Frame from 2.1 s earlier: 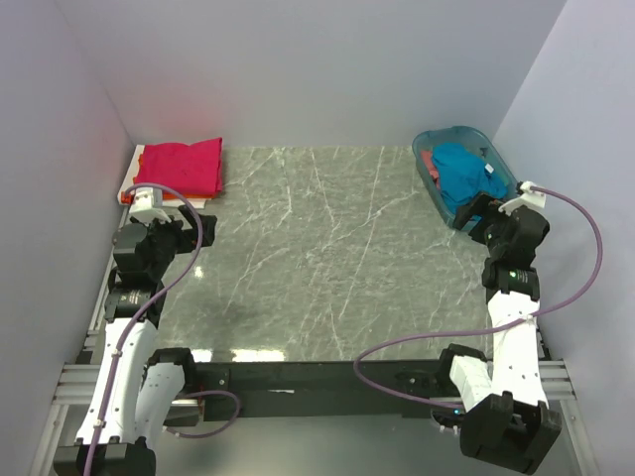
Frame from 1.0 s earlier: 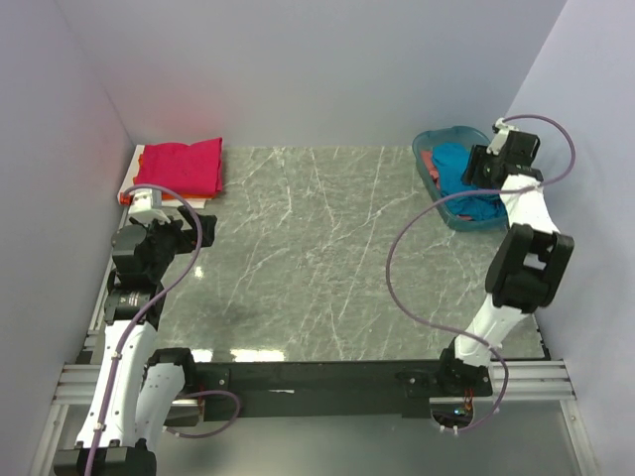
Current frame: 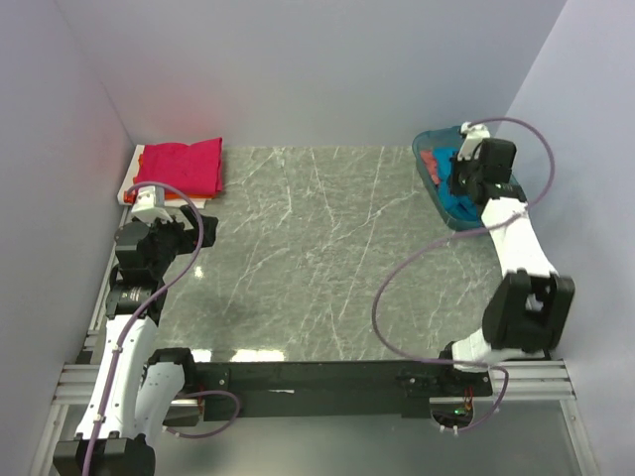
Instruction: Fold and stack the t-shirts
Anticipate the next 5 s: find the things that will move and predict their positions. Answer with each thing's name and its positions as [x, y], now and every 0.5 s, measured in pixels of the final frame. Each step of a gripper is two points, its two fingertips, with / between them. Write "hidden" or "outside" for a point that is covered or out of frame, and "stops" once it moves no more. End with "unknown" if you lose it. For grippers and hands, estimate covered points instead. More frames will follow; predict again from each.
teal t-shirt: [466, 182] [413, 184] [366, 213] [338, 267] [330, 282] [330, 282] [330, 282] [330, 281] [328, 279] [323, 282] [319, 288]
robot's left gripper: [184, 224]/[215, 218] [184, 224]/[215, 218] [183, 224]/[215, 218] [183, 224]/[214, 219] [201, 225]/[229, 224] [279, 240]/[298, 245] [328, 235]/[343, 241] [332, 243]/[332, 243] [324, 229]/[324, 229] [293, 245]/[293, 245] [265, 292]/[265, 292]
robot's right gripper: [449, 181]/[449, 181] [440, 126]/[440, 126] [403, 137]/[403, 137] [358, 210]/[358, 210] [359, 253]/[371, 229] [387, 245]/[401, 232] [393, 240]/[409, 228] [393, 240]/[408, 229] [393, 240]/[408, 230] [367, 263]/[379, 253] [359, 272]/[371, 265]

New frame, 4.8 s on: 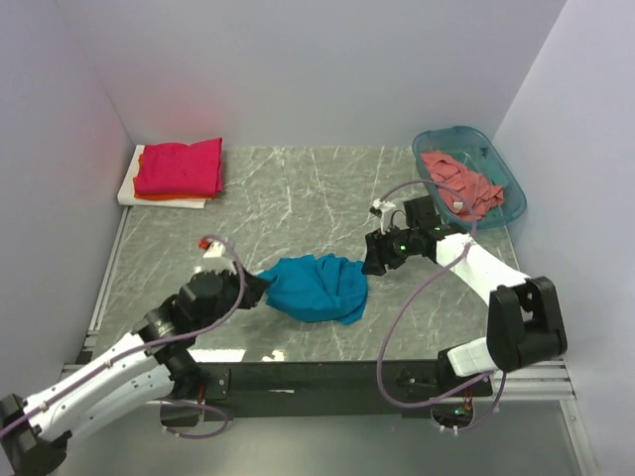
teal t-shirt: [319, 288] [317, 289] [316, 286] [313, 200] [318, 228] [335, 155] [332, 188] [346, 269] stops
robot's left gripper: [269, 281]/[269, 281] [265, 292]/[265, 292] [258, 283]/[258, 283] [212, 189]/[212, 189] [235, 196]/[235, 196] [238, 114]/[238, 114] [263, 222]/[266, 223] [255, 261]/[273, 266] [257, 278]/[273, 272] [239, 280]/[251, 270] [239, 286]/[250, 276]
robot's right gripper: [362, 271]/[374, 263] [351, 270]/[363, 264] [362, 257]/[362, 257] [424, 121]/[424, 121] [418, 148]/[418, 148] [419, 84]/[419, 84] [409, 223]/[409, 223] [395, 276]/[406, 255] [338, 288]/[342, 271] [346, 214]/[359, 208] [347, 198]/[365, 197]

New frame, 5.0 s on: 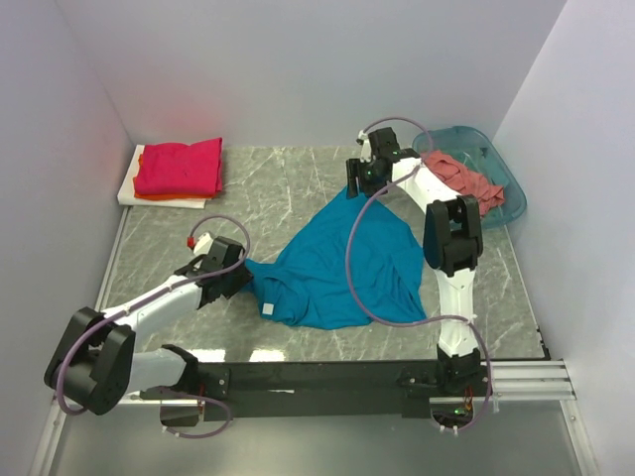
teal t-shirt: [346, 269] [346, 269] [346, 269] [345, 268] [343, 262] [340, 249] stops
robot's left gripper: [239, 285]/[250, 276] [245, 273]/[249, 269] [235, 283]/[255, 266] [244, 281]/[252, 275] [246, 243]/[246, 243] [264, 195]/[264, 195] [248, 179]/[266, 174] [246, 225]/[263, 224] [246, 226]/[262, 228] [253, 226]/[253, 226] [245, 239]/[245, 239]
robot's right gripper: [348, 198]/[366, 196] [352, 202]/[368, 201] [357, 206]/[361, 206] [356, 207]/[362, 207] [360, 192]/[376, 190] [373, 198]/[389, 196] [378, 200]/[393, 199] [380, 217]/[394, 216] [386, 218]/[400, 217] [385, 223]/[399, 223] [386, 225]/[400, 223]

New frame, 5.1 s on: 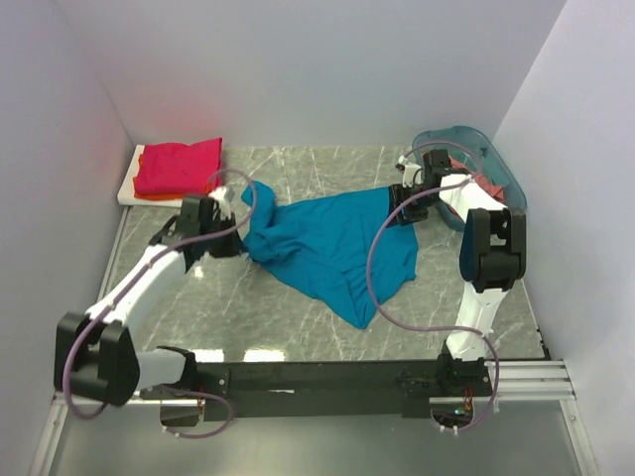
teal t-shirt: [338, 249] [333, 256] [330, 265] [332, 272] [332, 273] [332, 273] [328, 220] [372, 186] [418, 235] [348, 264] [355, 264]
robot's left gripper: [246, 250]/[246, 250] [262, 294]/[262, 294] [276, 324]/[276, 324] [275, 322]/[275, 322] [273, 324]/[273, 324] [270, 324]/[270, 324] [254, 236]/[254, 236] [243, 102]/[243, 102] [276, 190]/[276, 190] [195, 236]/[202, 235] [238, 244]/[255, 241]
robot's right gripper: [387, 226]/[400, 224] [375, 234]/[386, 227] [344, 276]/[343, 258] [304, 273]/[296, 254] [297, 276]/[286, 259] [290, 273]/[290, 273] [327, 162]/[327, 162] [471, 62]/[471, 62] [390, 102]/[390, 102] [257, 218]/[262, 199] [347, 204]/[355, 187]

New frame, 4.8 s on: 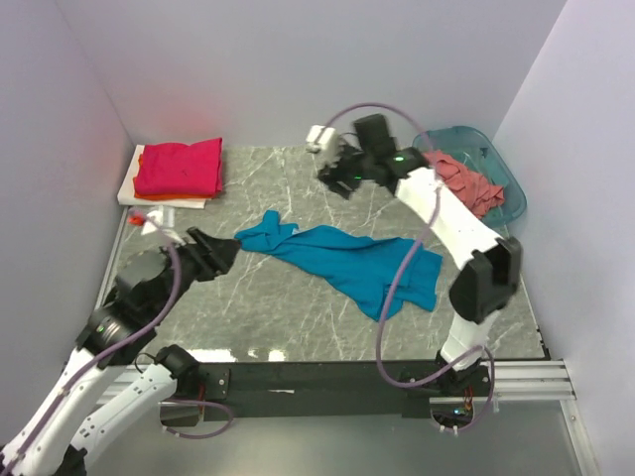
teal t-shirt: [355, 264] [355, 264] [342, 277] [312, 306] [314, 309] [315, 309] [315, 309] [312, 308] [311, 307] [307, 307] [305, 258]
robot's left gripper: [224, 244]/[241, 240] [240, 253]/[264, 247] [236, 253]/[261, 246] [221, 245]/[246, 236] [248, 245]/[270, 237] [240, 245]/[259, 239] [242, 251]/[258, 247] [250, 242]/[250, 242] [247, 237]/[247, 237] [243, 228]/[243, 228] [230, 170]/[238, 166]
robot's right gripper: [327, 191]/[335, 170] [359, 245]/[368, 233] [353, 245]/[353, 245] [296, 370]/[284, 352] [372, 252]/[383, 232] [408, 285]/[416, 271] [409, 283]/[412, 278] [410, 273]/[410, 272] [417, 289]/[421, 279] [418, 257]/[418, 257] [385, 176]/[394, 167]

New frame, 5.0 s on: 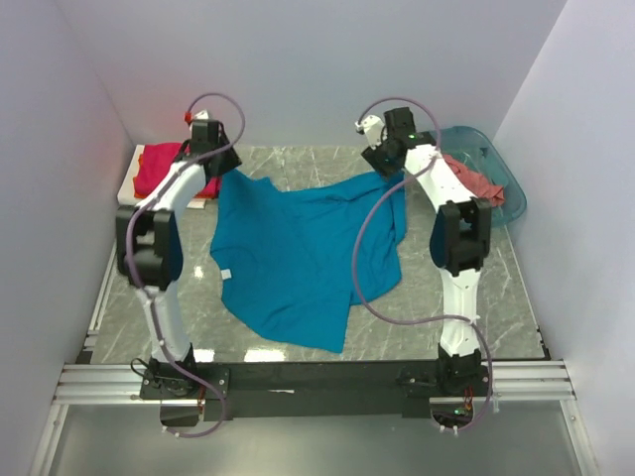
teal t-shirt: [305, 254] [301, 249] [301, 249] [301, 249] [300, 248] [295, 245] [290, 242] [288, 240] [287, 240] [296, 243] [316, 256]
robot's left gripper: [229, 167]/[240, 162] [217, 171]/[243, 161] [295, 300]/[314, 302] [320, 319]/[333, 325] [311, 323]/[311, 323] [299, 316]/[299, 316] [278, 302]/[278, 302] [279, 303]/[279, 303] [283, 304]/[283, 304] [290, 308]/[290, 308] [308, 325]/[308, 325]
robot's right gripper: [382, 175]/[394, 164] [396, 252]/[400, 234] [396, 279]/[400, 264] [392, 277]/[396, 263] [396, 282]/[401, 268] [392, 270]/[392, 270] [334, 232]/[340, 220] [374, 237]/[384, 229] [368, 244]/[370, 243] [404, 253]/[404, 253] [449, 284]/[449, 284]

